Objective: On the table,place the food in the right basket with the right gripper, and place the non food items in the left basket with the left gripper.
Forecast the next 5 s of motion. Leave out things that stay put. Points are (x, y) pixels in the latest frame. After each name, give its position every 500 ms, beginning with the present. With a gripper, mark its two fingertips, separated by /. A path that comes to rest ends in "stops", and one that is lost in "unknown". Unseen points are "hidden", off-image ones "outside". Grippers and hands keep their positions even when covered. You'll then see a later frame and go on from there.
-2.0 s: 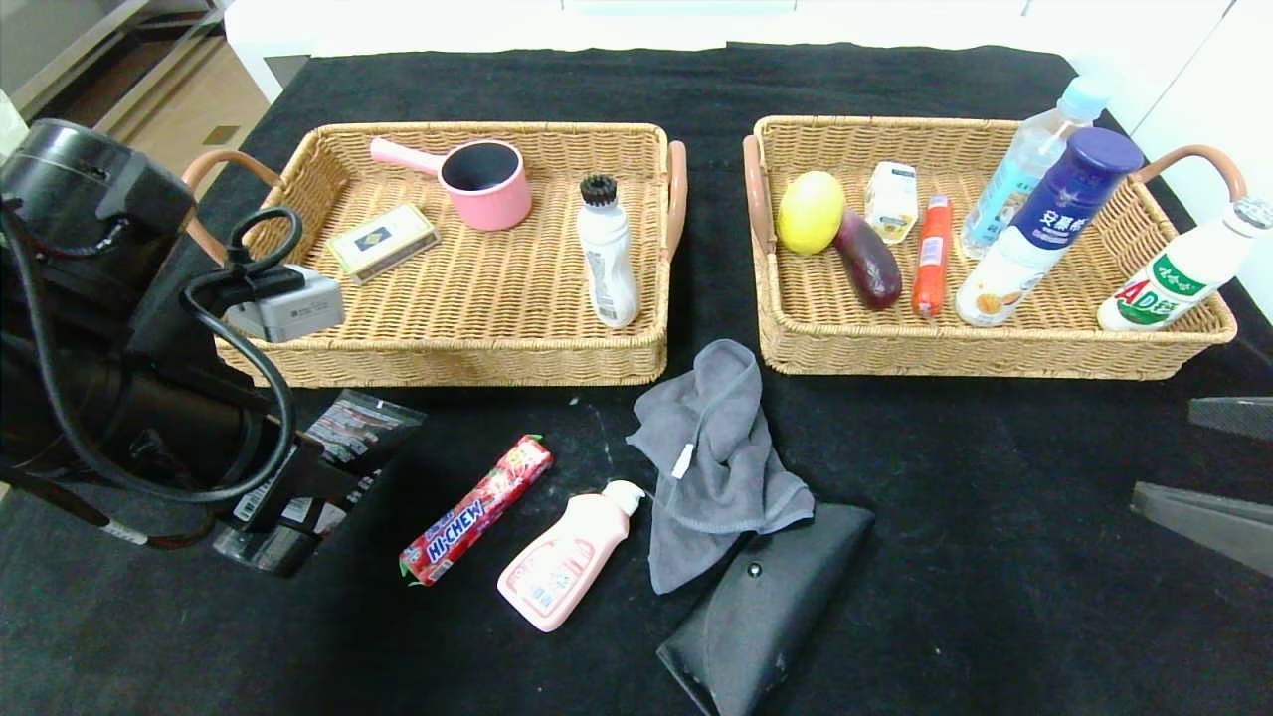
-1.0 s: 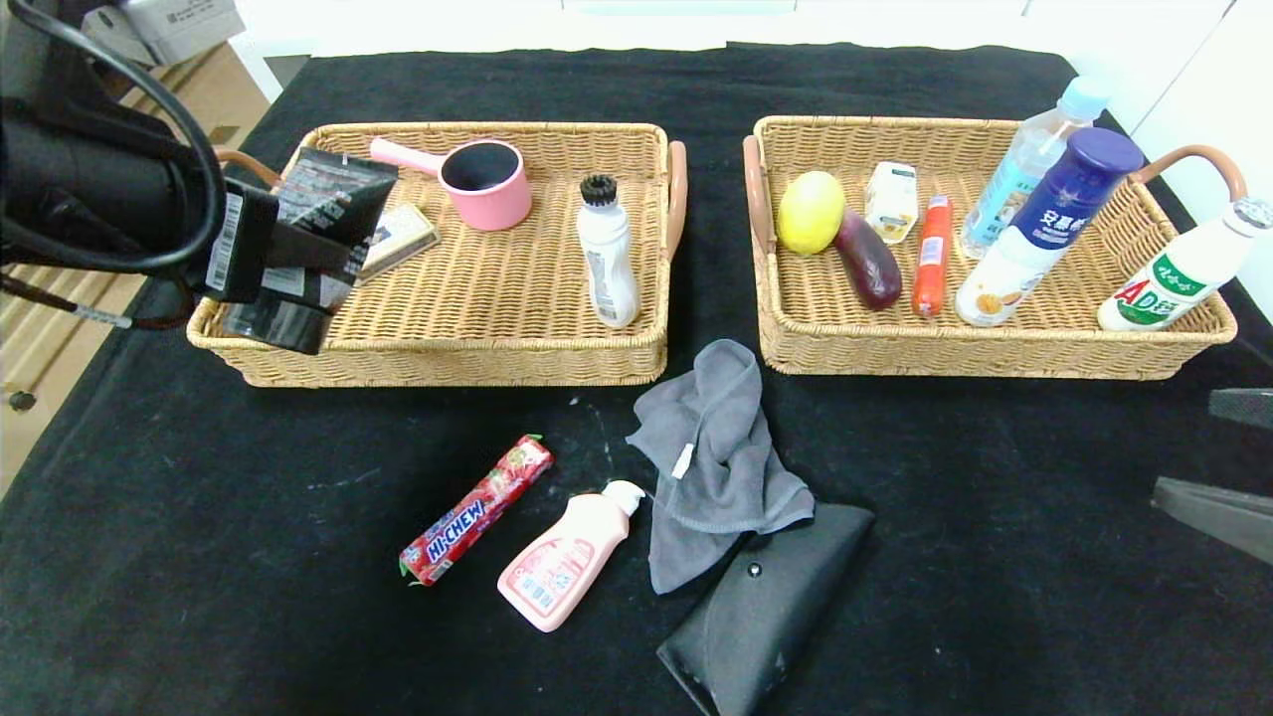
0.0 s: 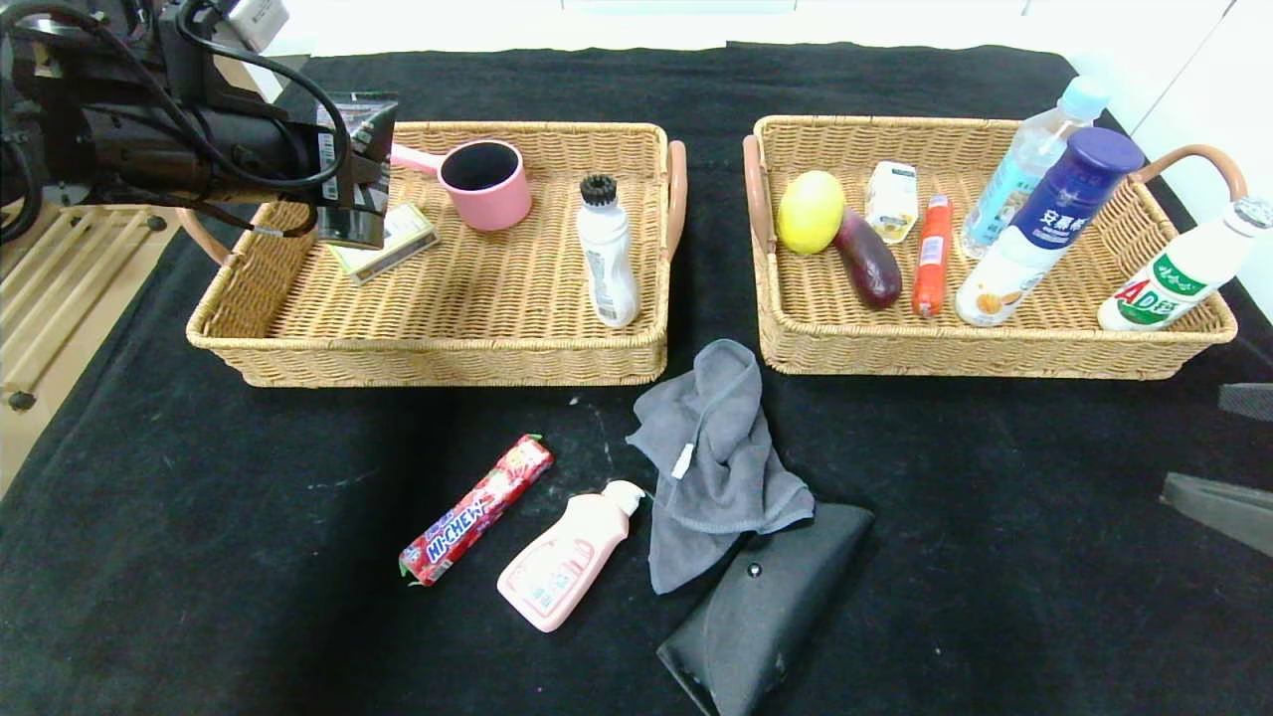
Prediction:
black cosmetic tube: (354, 169) (387, 208) (420, 247) (442, 273) stops
robot's left gripper: (338, 167)/(366, 170) (341, 181)/(367, 184) (321, 183)/(385, 190) (310, 182)/(394, 191) (303, 187)/(395, 197) (292, 216)/(392, 229) (335, 211)/(440, 234) (437, 291)/(536, 337) (524, 390)/(622, 466) (517, 461)/(611, 554) (511, 505)/(600, 600)

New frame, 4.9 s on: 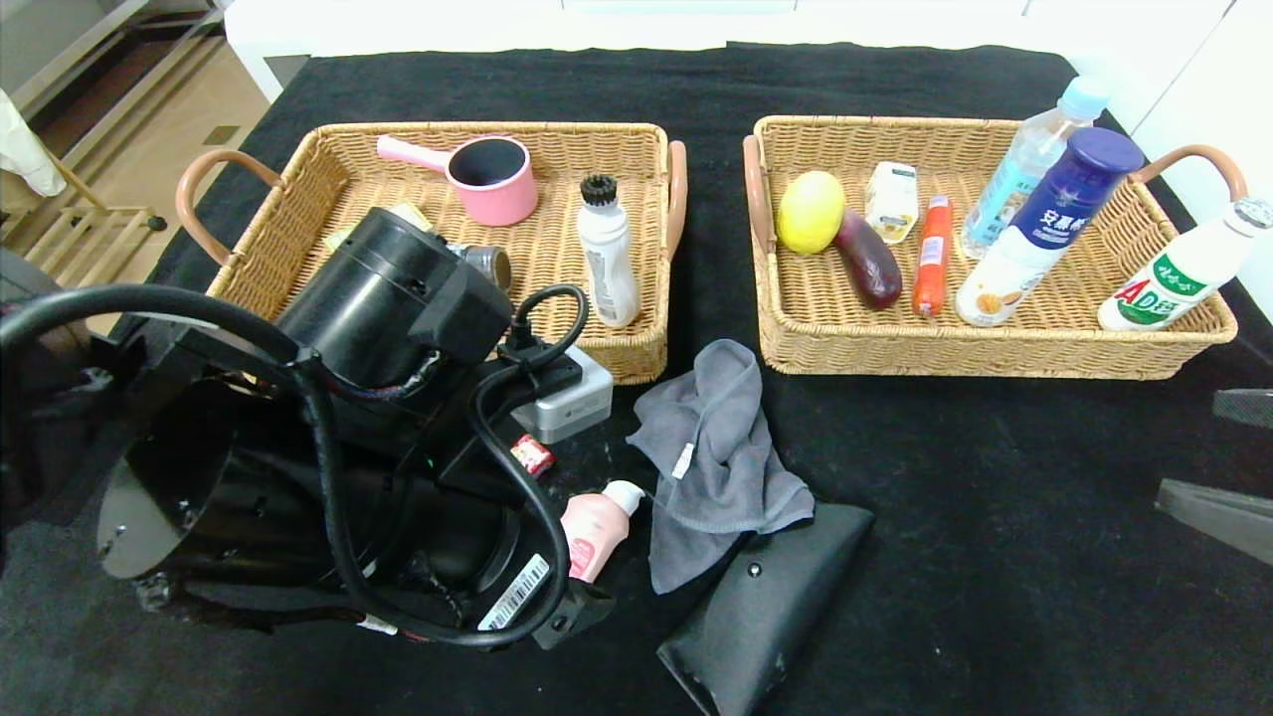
pink bottle with white cap: (567, 557) (567, 557) (567, 557) (567, 557) (568, 557) (570, 558) (566, 551) (550, 490) (529, 394) (485, 299) (406, 221)
robot's left gripper: (511, 502)/(600, 598) (521, 519)/(607, 609) (527, 523)/(612, 615) (526, 520)/(610, 611) (545, 543)/(591, 593) (546, 548)/(586, 592) (542, 544)/(582, 588) (525, 500)/(571, 543) (502, 404)/(555, 442) (439, 308)/(496, 333) (365, 232)/(419, 241)

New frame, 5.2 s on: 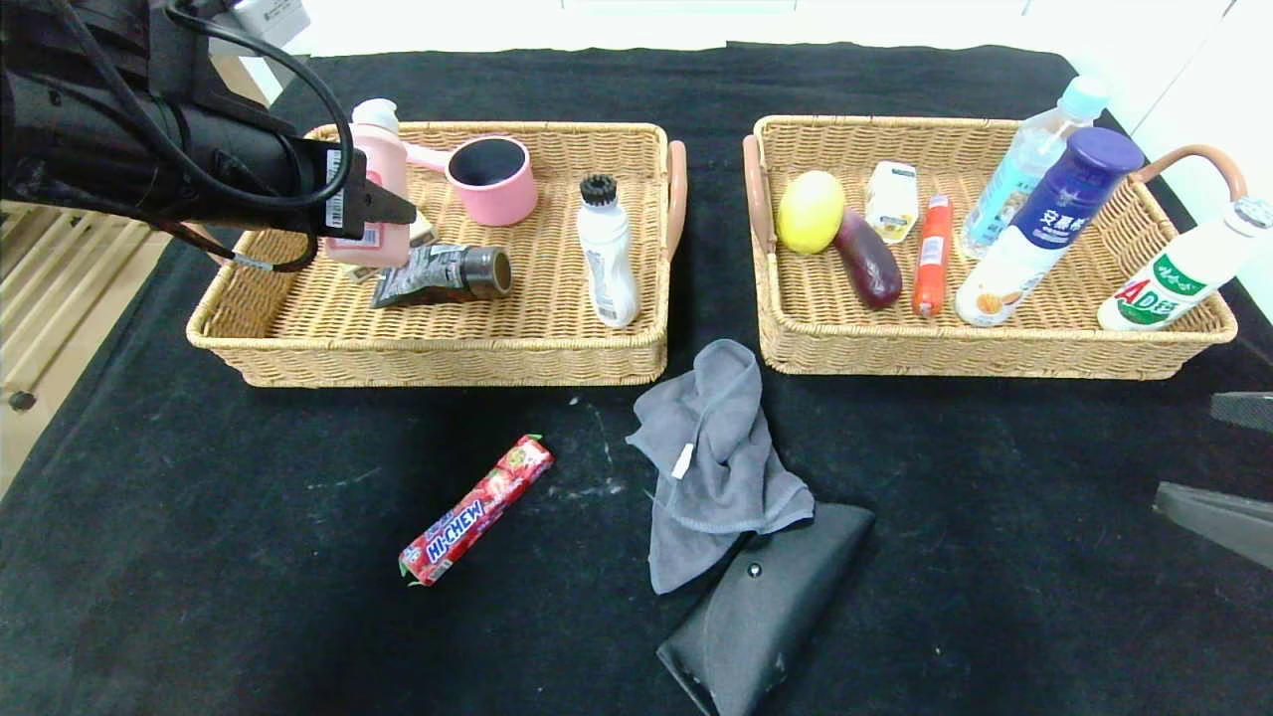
pink bottle with white cap: (372, 191) (354, 189) (349, 227) (348, 275) (348, 284) (348, 284) (348, 284) hidden hidden hidden (348, 284)
robot's left gripper: (346, 206)/(398, 212) (326, 203)/(373, 204) (336, 211)/(381, 213) (322, 210)/(396, 212) (317, 210)/(405, 214) (350, 218)/(447, 225) (409, 250)/(514, 265) (502, 324)/(616, 356) (580, 370)/(697, 411) (626, 404)/(742, 446) (651, 422)/(764, 467)

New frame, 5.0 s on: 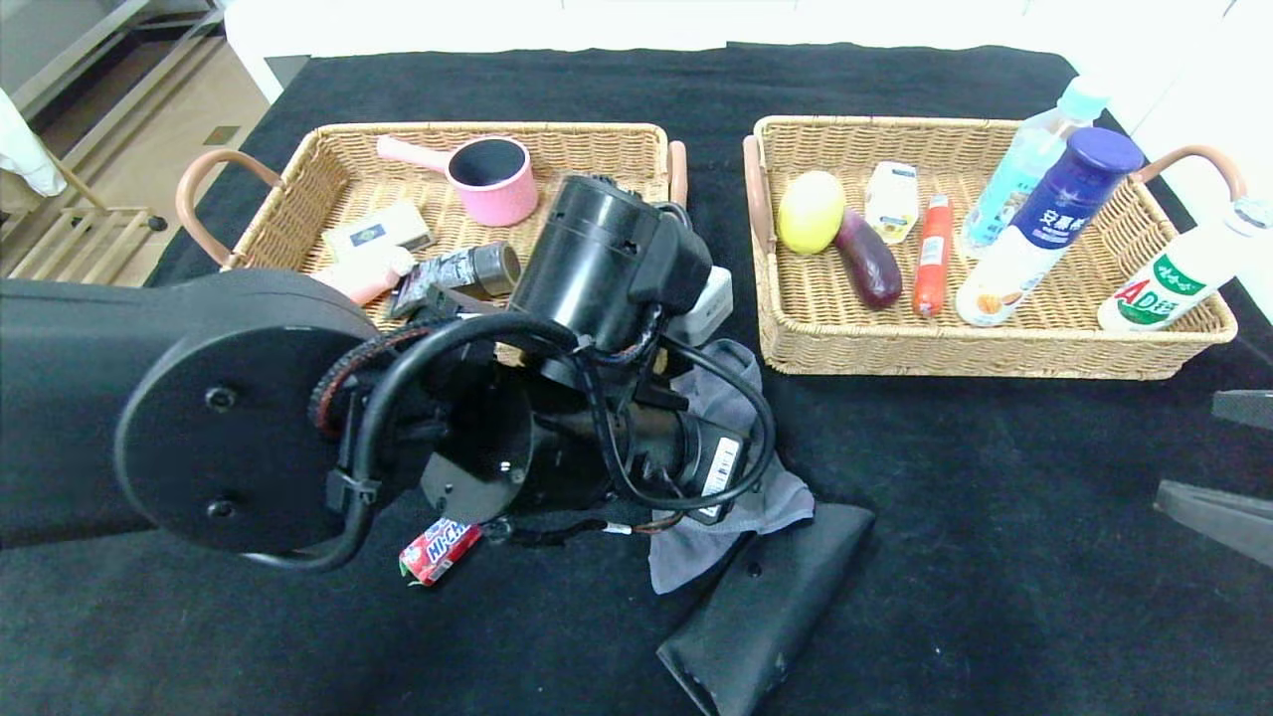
gray cloth: (712, 465) (712, 465) (712, 466) (712, 468) (711, 470) (709, 471) (700, 463) (678, 418) (637, 341) (572, 277) (483, 214)
robot's left gripper: (651, 422)/(764, 467) (655, 429)/(764, 475) (654, 439)/(760, 487) (657, 444)/(754, 489) (692, 462)/(715, 473) (697, 465)/(708, 470) (691, 459)/(703, 464) (675, 407)/(689, 412) (651, 353)/(666, 359) (572, 301)/(587, 306) (456, 222)/(470, 225)

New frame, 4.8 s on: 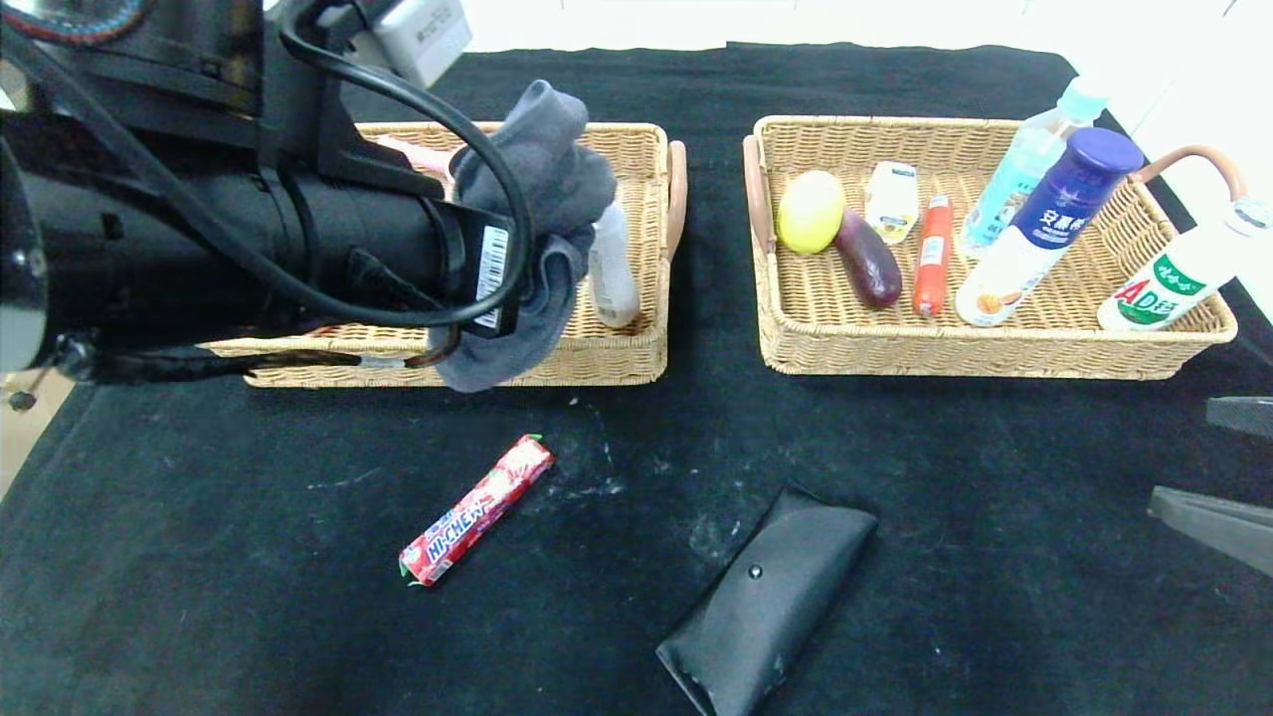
gray cloth: (521, 237) (437, 186) (395, 166) (374, 171) (371, 175) (372, 181) (400, 242) (412, 268) stops
robot's left gripper: (498, 248)/(513, 252) (417, 198)/(431, 200) (380, 172)/(394, 174) (359, 183)/(371, 184) (359, 183)/(371, 183) (354, 189)/(371, 189) (329, 188)/(396, 189) (320, 189)/(407, 191) (328, 187)/(422, 190) (392, 199)/(489, 208) (494, 250)/(604, 280)

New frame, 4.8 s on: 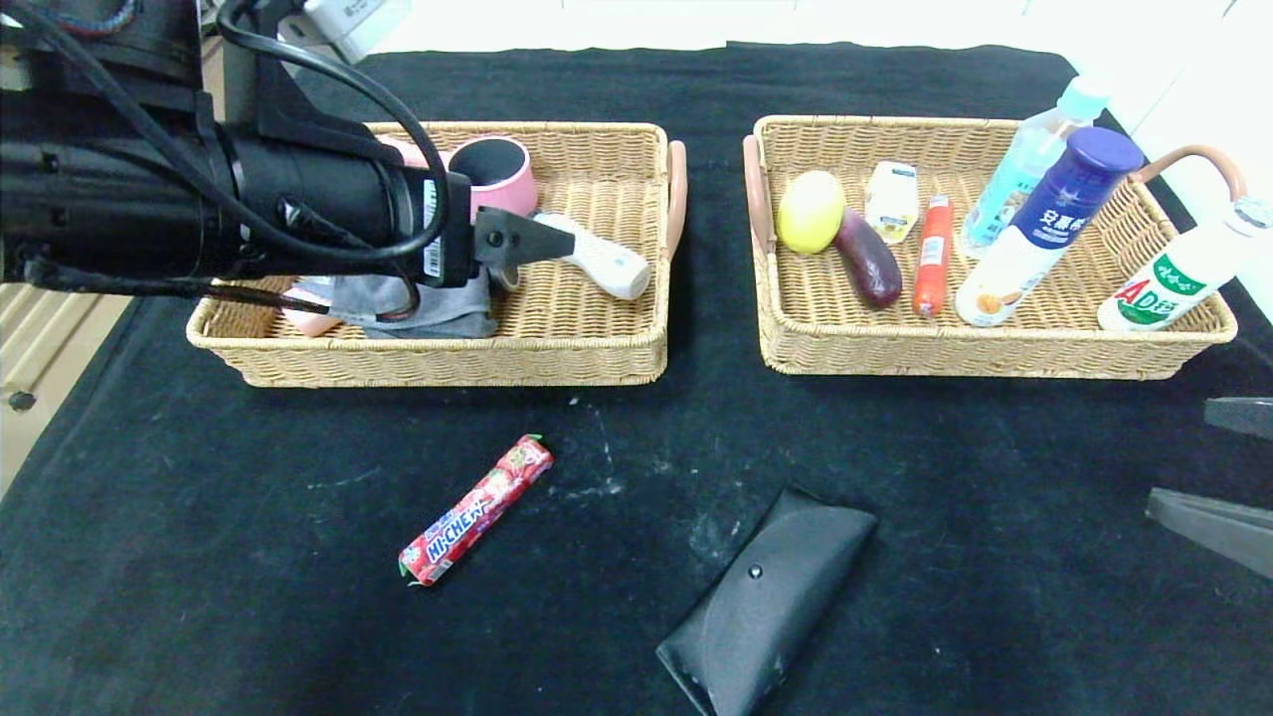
robot's left gripper: (457, 222)/(561, 241) (546, 312)/(661, 364) (613, 376)/(736, 451) (678, 451)/(805, 549) (716, 513)/(837, 622) (735, 551)/(854, 667) (736, 543)/(853, 648) (727, 544)/(835, 647) (722, 546)/(827, 647) (732, 554)/(812, 631) (747, 571)/(793, 614)

